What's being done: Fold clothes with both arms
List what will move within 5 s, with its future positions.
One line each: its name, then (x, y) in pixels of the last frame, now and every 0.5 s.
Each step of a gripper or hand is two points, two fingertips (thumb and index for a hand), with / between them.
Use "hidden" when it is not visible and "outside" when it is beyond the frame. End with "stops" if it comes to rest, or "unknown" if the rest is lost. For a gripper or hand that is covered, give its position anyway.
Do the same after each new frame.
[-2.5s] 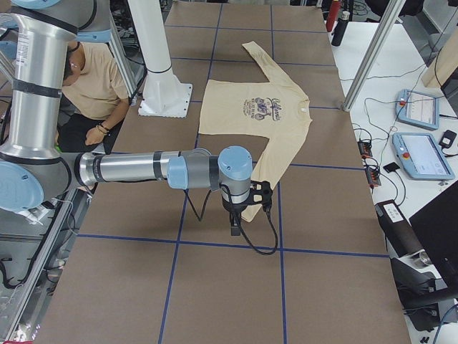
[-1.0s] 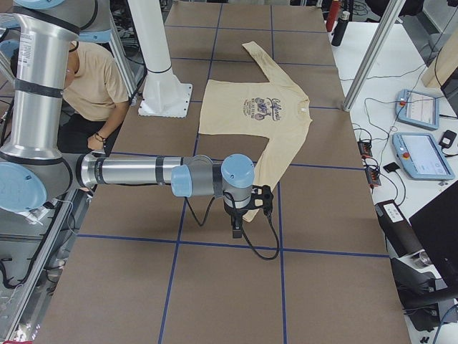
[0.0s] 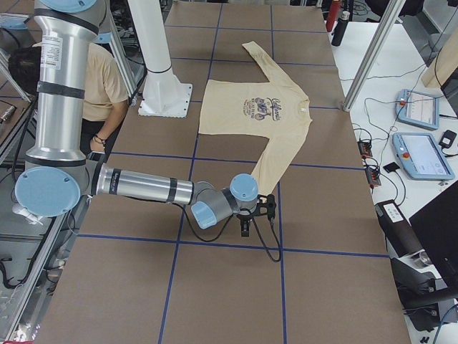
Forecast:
beige long-sleeve shirt: (262, 118) (262, 118) (262, 118) (262, 118) (262, 117) (262, 116) (262, 113) (261, 109) (260, 105) stops
green-handled reacher tool: hidden hidden hidden hidden hidden (79, 176) (81, 171) (88, 169) (90, 175) (88, 181) (86, 187)
hand on the left: outside outside (55, 148)/(51, 154) (56, 149)/(51, 154) (55, 149)/(51, 155) (53, 142)/(46, 149) (65, 135)/(57, 141) (88, 134)/(81, 140) (91, 140)/(85, 147) (90, 146)/(84, 152) (89, 151)/(84, 158)
hand on the right: (92, 148)/(96, 154) outside outside outside outside outside (85, 150)/(88, 160) (81, 152)/(86, 164) (83, 157)/(88, 166) stops
robot's left gripper: outside outside outside outside outside outside outside outside outside outside (269, 3)/(264, 8)
robot's right gripper: (246, 210)/(246, 231) (250, 205)/(250, 225) (251, 208)/(251, 227) (250, 214)/(250, 222) (251, 215)/(251, 215) (262, 182)/(262, 182) (281, 126)/(281, 126) (294, 90)/(293, 91) (294, 70)/(294, 70) (290, 68)/(290, 68) (286, 64)/(286, 64)

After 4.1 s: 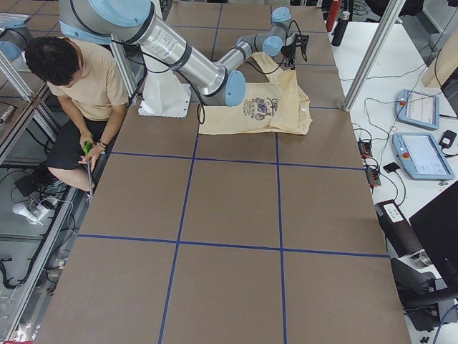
green-handled reacher tool: (90, 176) (88, 182) (86, 188) (85, 190) (87, 189) (89, 188) stops
hand on the left: (91, 142)/(85, 148) (90, 147)/(84, 154) (89, 152)/(83, 159) (88, 155)/(83, 161) (89, 155)/(84, 161) (89, 155)/(85, 161) stops
robot's left gripper: outside outside (270, 5)/(265, 10) (267, 21)/(263, 26) (259, 30)/(256, 34) (254, 37)/(251, 41) (252, 40)/(250, 43) (252, 41)/(251, 44) (253, 42)/(252, 44) (254, 42)/(254, 42) (258, 38)/(258, 38)
robot's right gripper: (293, 69)/(293, 70) (289, 67)/(289, 67) (286, 62)/(286, 64) (288, 53)/(285, 64) (292, 63)/(287, 77) (290, 75)/(286, 89) (290, 77)/(285, 91) (290, 77)/(285, 91) (290, 77)/(285, 91) (289, 80)/(284, 95) (290, 106)/(285, 121)

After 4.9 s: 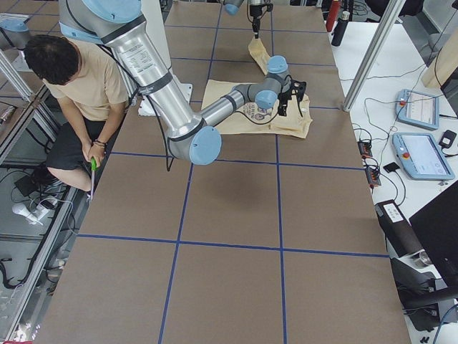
green-handled reacher tool: (92, 186) (92, 187) (91, 187) (91, 187) (90, 188) (76, 213) (68, 216) (61, 212) stops
robot's left gripper: (257, 39)/(257, 39) (261, 43)/(261, 43) (273, 57)/(273, 57) (282, 76)/(282, 76) (280, 94)/(280, 94) (277, 103)/(277, 103) (273, 108)/(273, 109) (268, 101)/(273, 102) (265, 72)/(266, 73) (264, 57)/(265, 58) (262, 54)/(263, 55)
robot's right gripper: (290, 102)/(285, 117) (290, 139)/(287, 155) (290, 161)/(286, 178) (288, 174)/(285, 191) (288, 175)/(285, 192) (288, 175)/(285, 192) (289, 174)/(285, 191) (284, 156)/(279, 172) (258, 121)/(249, 135) (230, 106)/(219, 118) (215, 117)/(203, 127)

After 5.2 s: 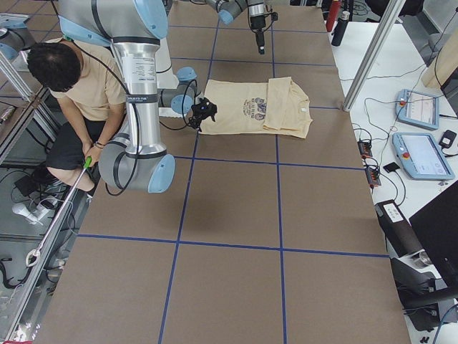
robot's left gripper: (261, 53)/(263, 55) (261, 53)/(262, 55) (261, 53)/(262, 55) (261, 53)/(262, 55) (256, 57)/(259, 58) (231, 65)/(234, 68) (214, 71)/(216, 75) (213, 76)/(215, 80) (212, 78)/(214, 81) (210, 79)/(212, 82) (208, 80)/(209, 83)
robot's right gripper: (213, 122)/(201, 131) (210, 124)/(198, 133) (208, 126)/(197, 134) (205, 130)/(201, 132) (202, 129)/(202, 129) (201, 127)/(201, 127) stops

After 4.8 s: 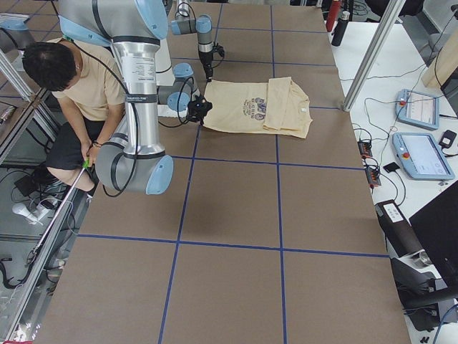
beige long-sleeve shirt: (255, 107) (255, 107) (255, 106) (254, 104) (254, 102) (263, 106) (269, 106) (275, 107) stops
robot's left gripper: (209, 79)/(210, 82) (208, 81)/(208, 82) (209, 78)/(209, 78) (206, 70)/(206, 70) (206, 60)/(206, 60) (236, 63)/(236, 63) (261, 64)/(261, 64) (276, 70)/(276, 70) (283, 77)/(283, 77) (290, 75)/(290, 75) (291, 73)/(292, 74)
robot's right gripper: (202, 124)/(202, 124) (203, 123)/(202, 124) (203, 123)/(202, 123) (200, 119)/(200, 120) (200, 112)/(200, 112) (234, 112)/(234, 112) (270, 116)/(269, 116) (289, 122)/(289, 122) (298, 131)/(298, 131) (300, 134)/(299, 134) (301, 132)/(299, 134)

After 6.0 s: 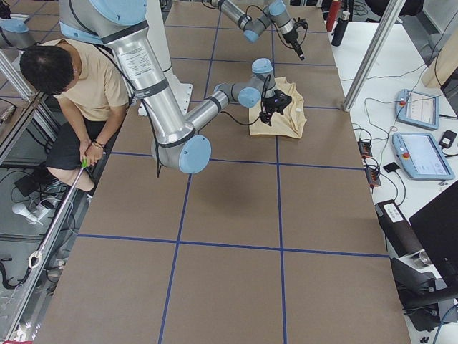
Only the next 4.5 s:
beige long-sleeve shirt: (277, 107) (277, 107) (277, 107) (277, 107) (278, 107) (264, 115) (235, 123) (225, 125) stops
green-handled reacher tool: (60, 212) (72, 200) (84, 189) (85, 187) (84, 188) (87, 185) (90, 183) (92, 183) stops
hand on the right: (85, 157)/(89, 166) (87, 154)/(91, 163) (90, 152)/(93, 160) (89, 150)/(93, 158) stops
robot's left gripper: (301, 57)/(303, 60) (300, 57)/(302, 59) (300, 57)/(301, 60) (299, 57)/(301, 60) (298, 57)/(300, 60) (297, 56)/(298, 59) (265, 66)/(267, 66) (233, 80)/(236, 82) (224, 87)/(227, 90) (227, 89)/(229, 92)
robot's right gripper: (281, 115)/(270, 126) (266, 123)/(254, 131) (258, 129)/(246, 136) (255, 131)/(249, 135) (255, 130)/(254, 131) (233, 129)/(232, 130) (185, 128)/(185, 128) (183, 115)/(173, 120) (222, 109)/(207, 118) (234, 112)/(219, 121)

